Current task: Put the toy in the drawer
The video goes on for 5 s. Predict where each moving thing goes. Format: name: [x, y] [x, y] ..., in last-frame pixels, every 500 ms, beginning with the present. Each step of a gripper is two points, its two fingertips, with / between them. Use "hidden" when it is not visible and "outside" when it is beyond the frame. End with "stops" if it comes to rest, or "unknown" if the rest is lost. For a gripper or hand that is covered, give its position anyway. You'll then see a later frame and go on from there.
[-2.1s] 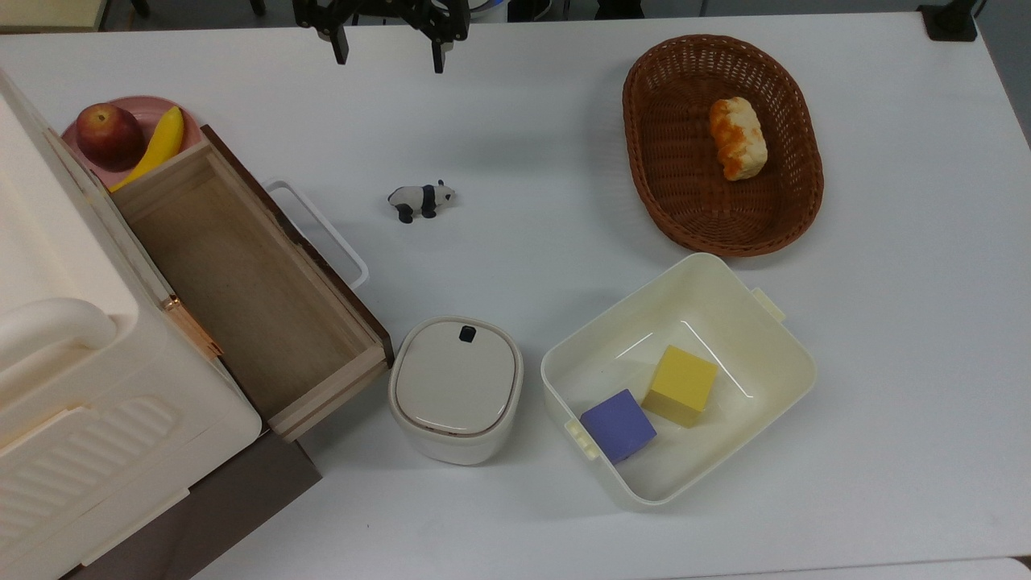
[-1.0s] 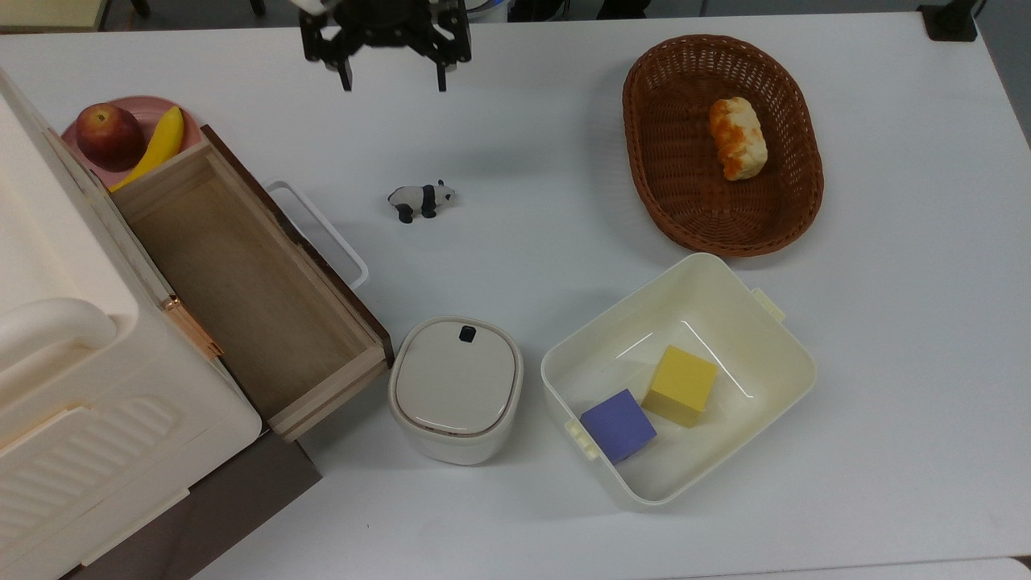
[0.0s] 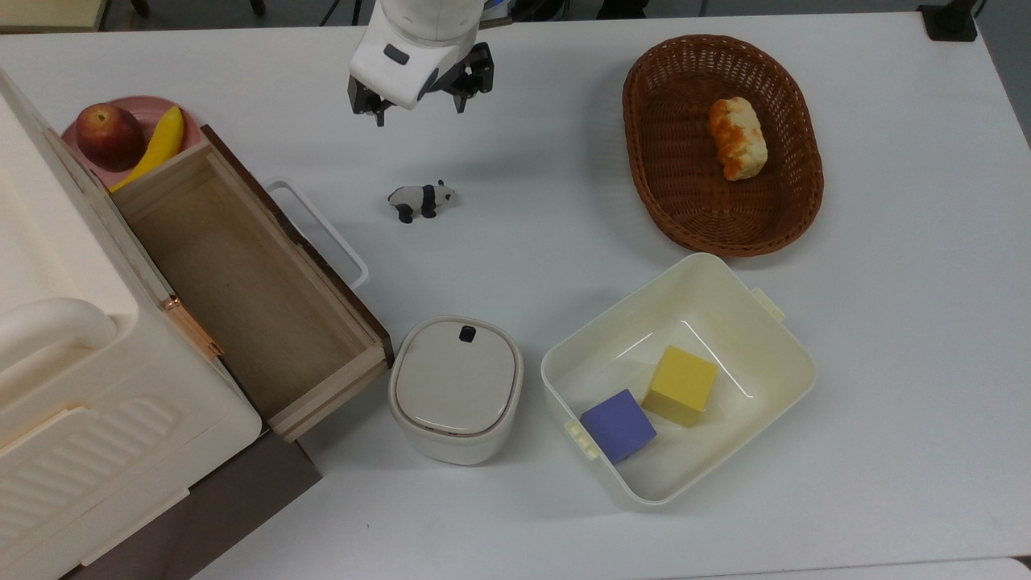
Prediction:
gripper: [383, 116]/[457, 110] [383, 116]/[457, 110] [383, 116]/[457, 110] [381, 122]/[453, 107] [381, 122]/[453, 107] [381, 122]/[453, 107] [380, 128]/[449, 103] [379, 129]/[447, 102] [379, 129]/[447, 102] [381, 135]/[440, 97] [357, 170]/[414, 131]

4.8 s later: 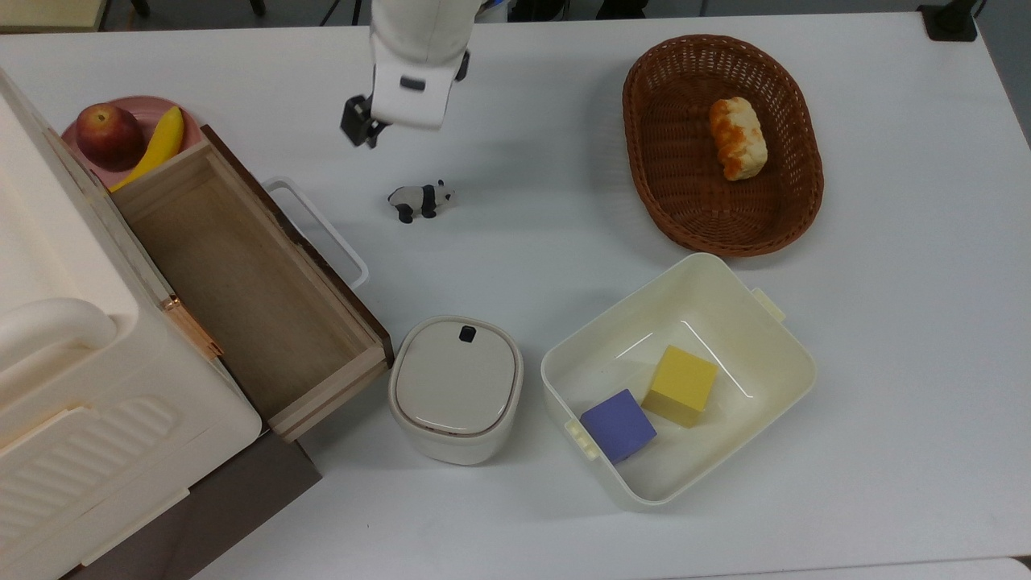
gripper: [370, 142]/[429, 104] [359, 172]/[416, 133] [360, 173]/[415, 133] [360, 173]/[415, 133] [359, 173]/[415, 133] [359, 173]/[415, 133] [359, 173]/[415, 133] [358, 172]/[416, 134] [359, 166]/[426, 141] [367, 167]/[441, 180] [375, 156]/[425, 206]

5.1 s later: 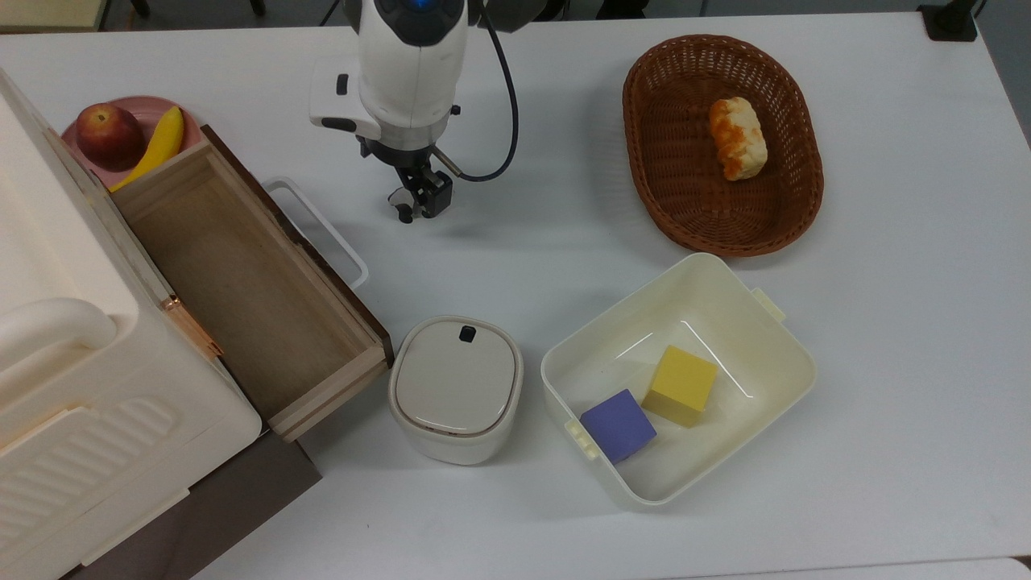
gripper: [371, 155]/[419, 207] [367, 164]/[432, 191] [373, 168]/[440, 189] [377, 169]/[437, 206] [383, 156]/[414, 215] [386, 148]/[409, 206] [386, 157]/[409, 215] [400, 166]/[424, 223] [412, 166]/[436, 223] [417, 169]/[441, 223] [424, 188]/[436, 212]

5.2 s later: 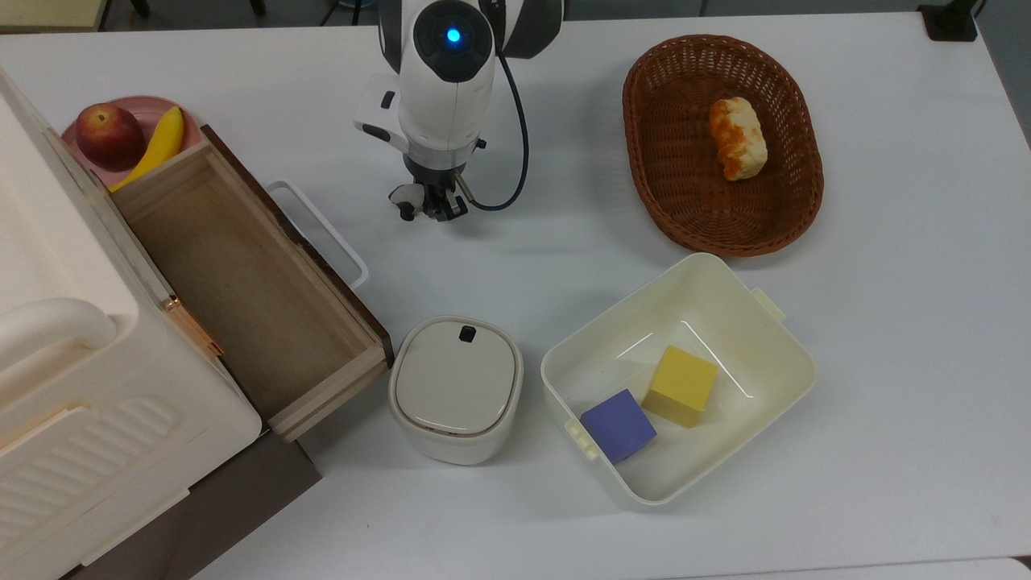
panda toy: [422, 198] [419, 217] [417, 226] [356, 226] [268, 223] [243, 238] [232, 257] [255, 296] stops
gripper: [424, 188]/[436, 212] [418, 209]/[433, 233] [424, 218]/[442, 242] [363, 222]/[380, 246] [278, 222]/[291, 246] [226, 230]/[238, 254] [239, 255]/[252, 279] [232, 236]/[258, 286] [239, 231]/[271, 279] [352, 188]/[439, 217] [342, 56]/[435, 56]

